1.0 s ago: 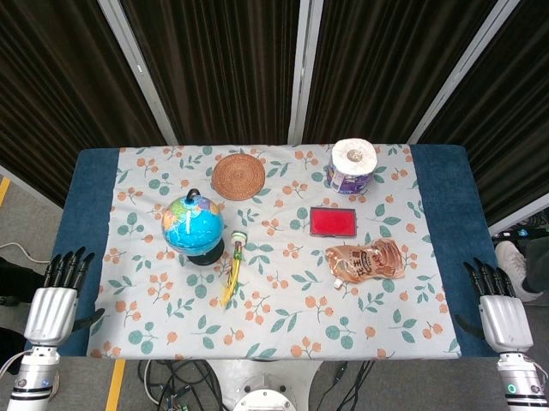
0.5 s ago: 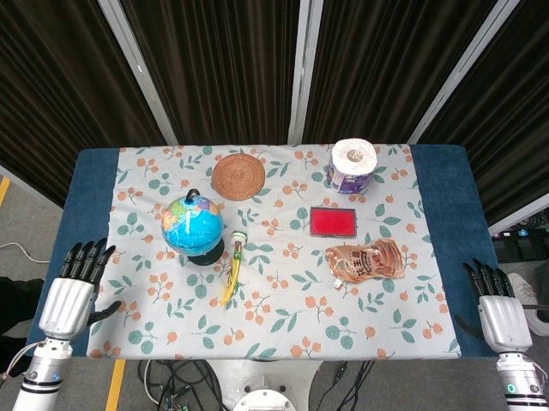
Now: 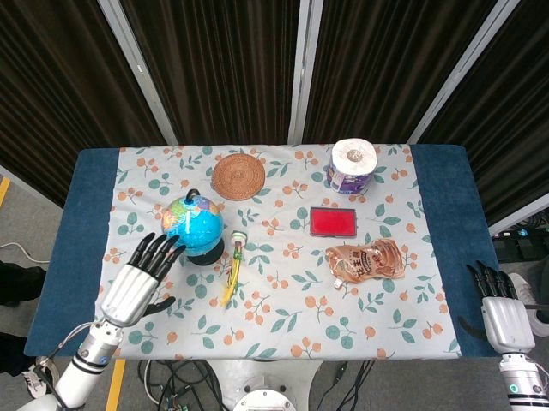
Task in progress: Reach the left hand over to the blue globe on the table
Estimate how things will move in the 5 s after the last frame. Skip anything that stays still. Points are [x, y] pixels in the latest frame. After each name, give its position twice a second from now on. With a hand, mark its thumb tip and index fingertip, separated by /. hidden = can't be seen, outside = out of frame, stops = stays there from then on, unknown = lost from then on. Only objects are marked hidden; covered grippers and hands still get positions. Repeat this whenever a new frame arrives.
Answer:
left robot hand: [174, 298]/[185, 246] [184, 293]/[196, 241] [175, 290]/[185, 237] [155, 284]/[157, 229] [146, 281]/[145, 224] [171, 288]/[179, 234] [177, 288]/[187, 235] [158, 280]/[161, 225] [135, 273]/[128, 218] [172, 284]/[179, 232] [178, 287]/[188, 235]

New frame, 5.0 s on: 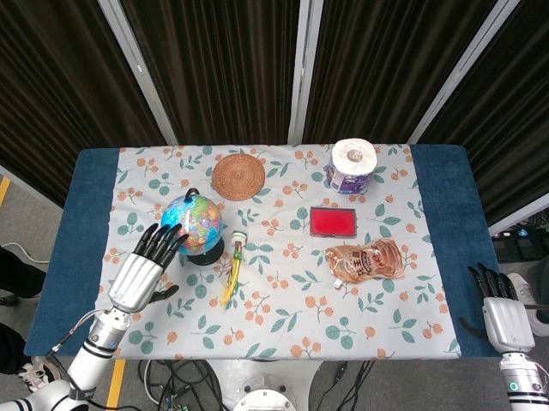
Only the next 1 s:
left robot hand: [178, 287]/[188, 235] [160, 280]/[163, 223] [130, 281]/[124, 226]

